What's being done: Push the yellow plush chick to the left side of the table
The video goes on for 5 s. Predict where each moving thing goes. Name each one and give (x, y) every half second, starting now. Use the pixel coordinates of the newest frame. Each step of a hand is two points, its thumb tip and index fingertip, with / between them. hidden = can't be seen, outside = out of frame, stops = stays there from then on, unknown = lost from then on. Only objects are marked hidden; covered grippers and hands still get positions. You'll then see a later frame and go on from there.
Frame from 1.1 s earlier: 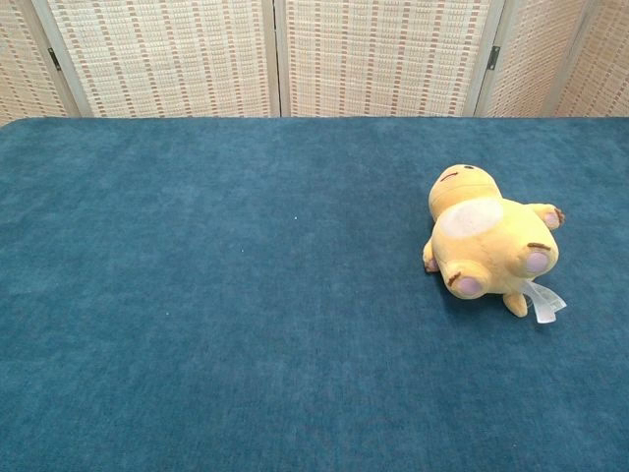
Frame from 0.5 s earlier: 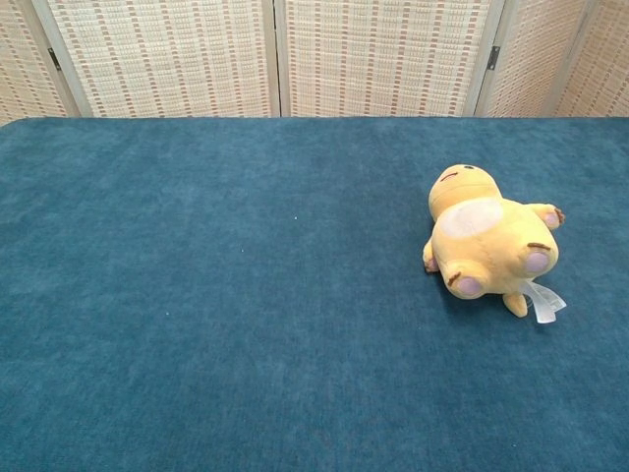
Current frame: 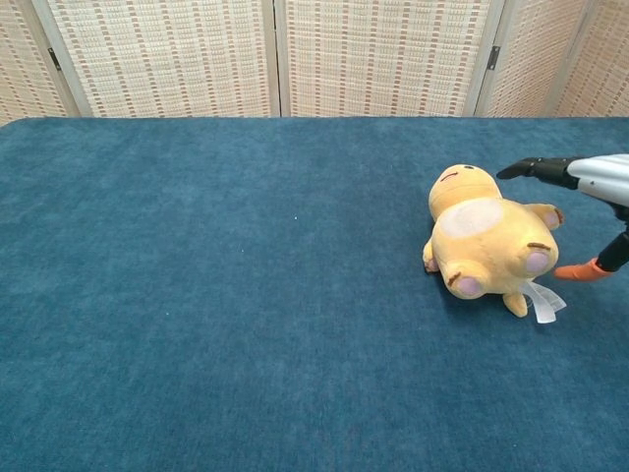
yellow plush toy: (488, 236) (456, 241) (350, 246) (225, 308) (234, 312) (239, 312) (240, 311) (241, 304) (207, 287) (128, 265) (68, 261)
right robot hand: (555, 272)/(497, 176) (488, 288)/(438, 207) (387, 278)/(335, 200) (257, 344)/(201, 259) (316, 334)/(247, 208) (397, 295)/(325, 149) outside outside outside outside outside
left robot hand: outside outside outside outside outside outside (177, 376)/(241, 234) (246, 364)/(301, 266) (206, 329)/(243, 264) (105, 333)/(159, 269) (43, 315)/(94, 269)

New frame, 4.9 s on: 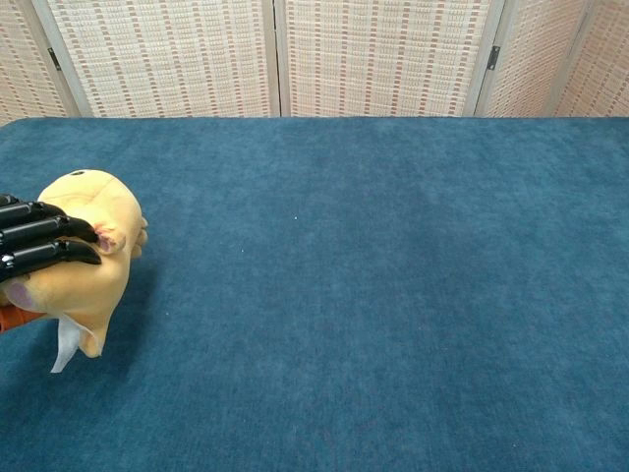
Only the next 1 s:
yellow plush toy: (75, 254) (41, 288) (39, 284)
left robot hand: (49, 309)/(100, 262) (20, 339)/(67, 297) (0, 342)/(55, 237)

